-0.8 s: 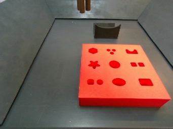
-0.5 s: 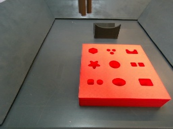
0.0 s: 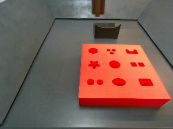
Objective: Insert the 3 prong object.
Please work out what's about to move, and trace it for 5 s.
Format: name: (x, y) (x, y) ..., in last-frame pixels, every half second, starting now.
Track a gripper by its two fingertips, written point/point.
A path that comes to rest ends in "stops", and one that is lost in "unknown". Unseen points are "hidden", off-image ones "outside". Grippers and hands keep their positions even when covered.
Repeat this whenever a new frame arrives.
brown three-prong peg: (98, 5) (107, 6) (112, 7) (112, 16) (115, 20) (119, 22) (123, 24) (125, 27) (126, 29) (123, 31) (121, 31)
gripper: outside outside outside (119, 13)/(107, 14) (122, 19)/(111, 20) (129, 22)/(118, 23) (130, 23)/(119, 25) (133, 30)/(122, 31) (133, 29)/(122, 29) (129, 30)/(119, 31) (127, 30)/(116, 32)

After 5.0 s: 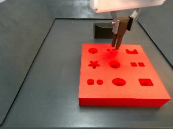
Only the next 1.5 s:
brown three-prong peg: (121, 31) (118, 35) (114, 37) (116, 39)
gripper: (127, 30)/(116, 32) (124, 34)/(114, 36) (121, 36)/(110, 37) (122, 39)/(112, 40)

